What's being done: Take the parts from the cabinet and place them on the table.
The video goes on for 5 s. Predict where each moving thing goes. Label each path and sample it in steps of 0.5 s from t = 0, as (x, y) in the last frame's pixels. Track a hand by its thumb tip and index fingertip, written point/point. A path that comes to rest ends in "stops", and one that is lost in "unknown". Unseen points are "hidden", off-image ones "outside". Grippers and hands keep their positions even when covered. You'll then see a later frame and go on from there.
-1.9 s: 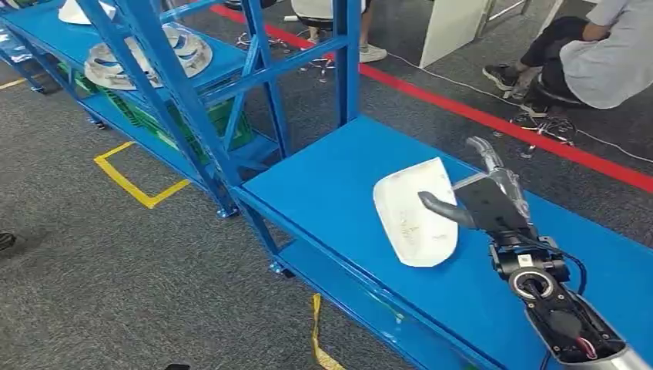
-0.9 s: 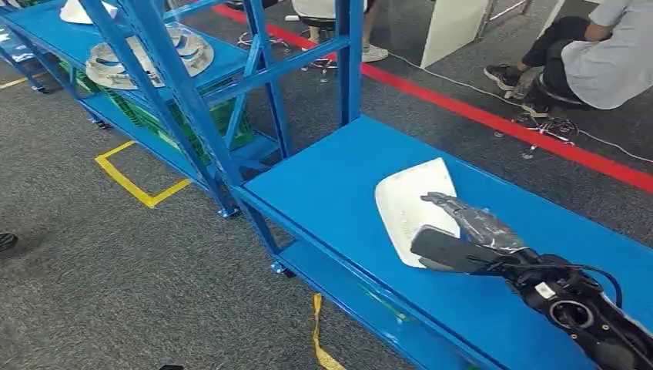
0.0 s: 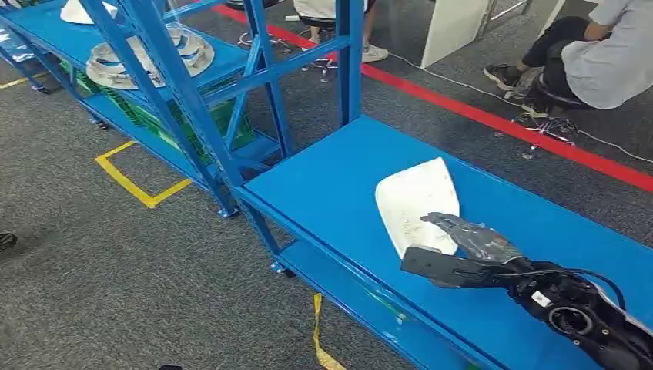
white curved plastic cover: (416, 213) (416, 211) (418, 210) (419, 211) (419, 211) (413, 213) (427, 216) (431, 209) (429, 197) (386, 205) (314, 227)
right robot hand: (428, 278)/(420, 218) (425, 265)/(426, 211) (408, 259)/(405, 207) (398, 267)/(392, 219) (393, 272)/(384, 230) (393, 266)/(388, 250) (396, 264)/(391, 256) (402, 247)/(402, 236) (409, 220)/(420, 200) (393, 222)/(400, 197) (363, 245)/(355, 215)

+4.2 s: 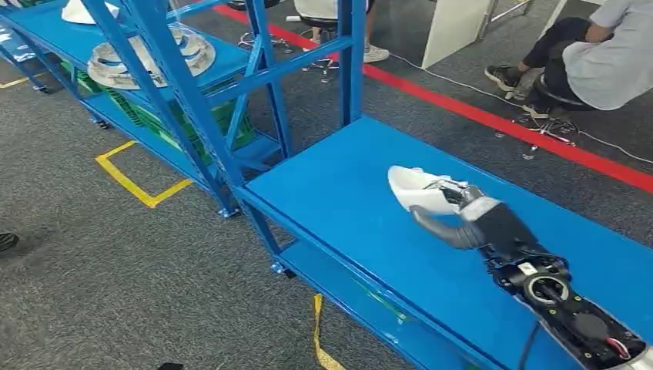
white curved plastic cover: (428, 192) (357, 214) (286, 235) (259, 241) (243, 242) (239, 244) (236, 245) (240, 244) (250, 243) (259, 242) (254, 244)
right robot hand: (411, 208)/(426, 186) (381, 231)/(382, 204) (351, 254)/(337, 222) (321, 257)/(311, 224) (300, 253)/(292, 225) (296, 255)/(287, 226) (291, 257)/(282, 227) (295, 257)/(285, 227) (303, 257)/(295, 226) (311, 257)/(305, 226) (308, 259)/(301, 228)

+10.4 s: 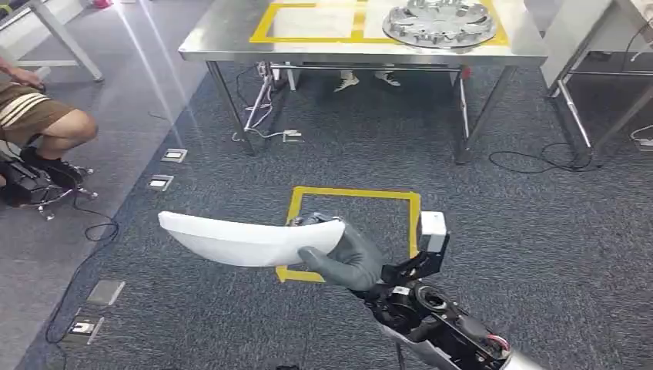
white curved plastic cover: (250, 240) (254, 241) (265, 236) (263, 234) (243, 236) (238, 238) (243, 240) (243, 241) (248, 239) (249, 238) (253, 236)
right robot hand: (300, 250)/(294, 224) (303, 252)/(298, 225) (312, 249)/(307, 222) (309, 247)/(305, 221) (289, 247)/(285, 220) (283, 248)/(279, 221) (286, 250)/(283, 222) (287, 252)/(283, 223) (291, 251)/(287, 223) (292, 249)/(289, 221) (296, 247)/(293, 220)

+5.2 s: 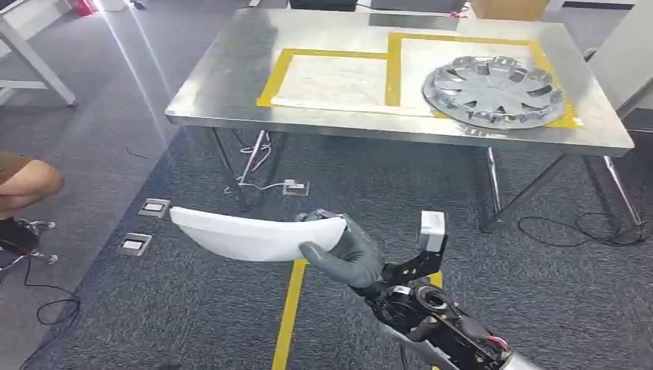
white curved plastic cover: (257, 234) (251, 233) (250, 232) (256, 231) (248, 229) (243, 233) (249, 235) (248, 233) (256, 231) stops
right robot hand: (300, 245)/(298, 219) (294, 243)/(292, 217) (292, 241)/(289, 216) (295, 242)/(293, 216) (291, 240)/(287, 214) (283, 244)/(280, 217) (288, 245)/(285, 218) (285, 243)/(283, 217) (293, 242)/(291, 217) stops

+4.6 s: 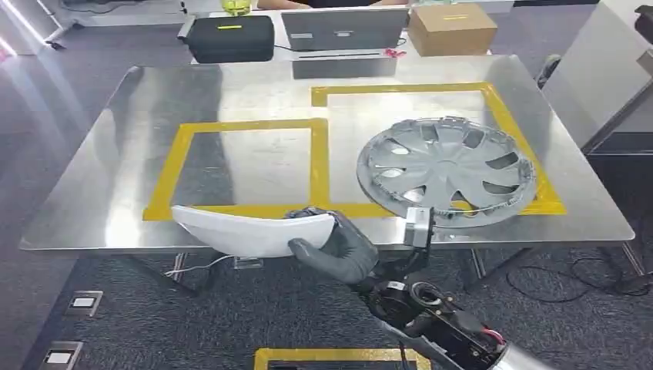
white curved plastic cover: (253, 231) (259, 230) (261, 230) (257, 212) (271, 188) (289, 194) (283, 208) (278, 221) (278, 214) (281, 204) (286, 202)
right robot hand: (290, 241)/(287, 216) (296, 242)/(293, 216) (298, 242)/(295, 216) (275, 224)/(280, 198) (251, 197)/(264, 174) (250, 197)/(265, 170) (238, 206)/(255, 159) (227, 214)/(246, 149) (221, 215)/(243, 151) (232, 242)/(251, 166) (313, 265)/(302, 172)

